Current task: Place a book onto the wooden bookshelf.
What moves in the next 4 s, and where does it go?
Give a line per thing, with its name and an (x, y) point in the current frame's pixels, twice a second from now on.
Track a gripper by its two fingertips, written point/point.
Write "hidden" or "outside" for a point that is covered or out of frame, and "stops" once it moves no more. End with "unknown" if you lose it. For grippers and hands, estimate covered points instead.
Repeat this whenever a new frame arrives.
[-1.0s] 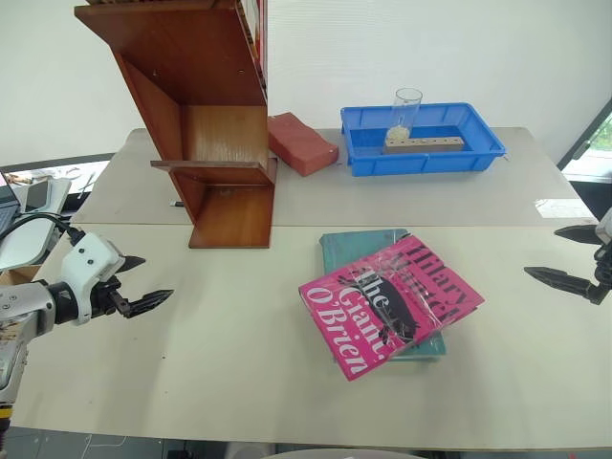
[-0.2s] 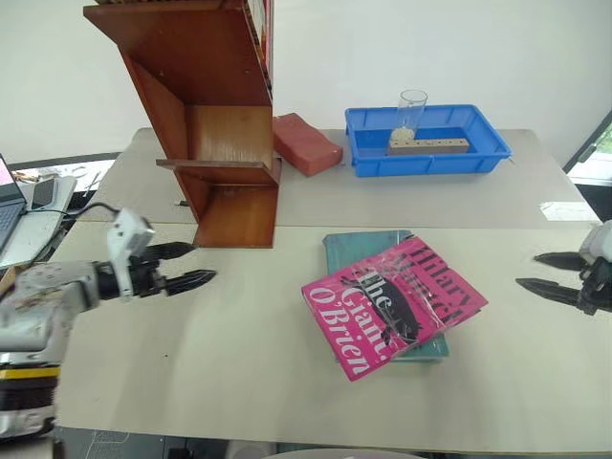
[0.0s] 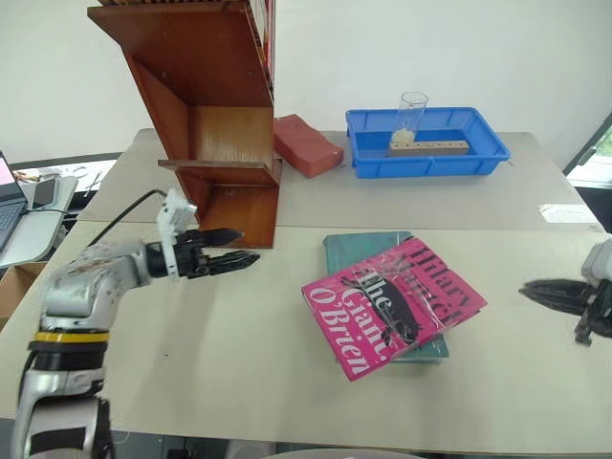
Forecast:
pink book: (387, 302) (387, 302) (363, 296) (343, 295) (328, 268) (294, 194) (260, 120) (223, 150) (220, 149)
left gripper: (244, 234)/(260, 256) (310, 253)/(314, 257) (324, 278)/(321, 284) (325, 286)/(322, 293) (308, 262)/(306, 271) (272, 183)/(270, 196) (235, 104)/(234, 120) (208, 135)/(207, 153) (173, 128)/(184, 191)
right gripper: (524, 284)/(518, 292) (469, 319)/(467, 322) (433, 283)/(432, 287) (398, 269)/(398, 273) (399, 247)/(399, 252) (427, 202)/(426, 206) (454, 157)/(453, 161) (443, 147)/(443, 151) (445, 149)/(445, 153)

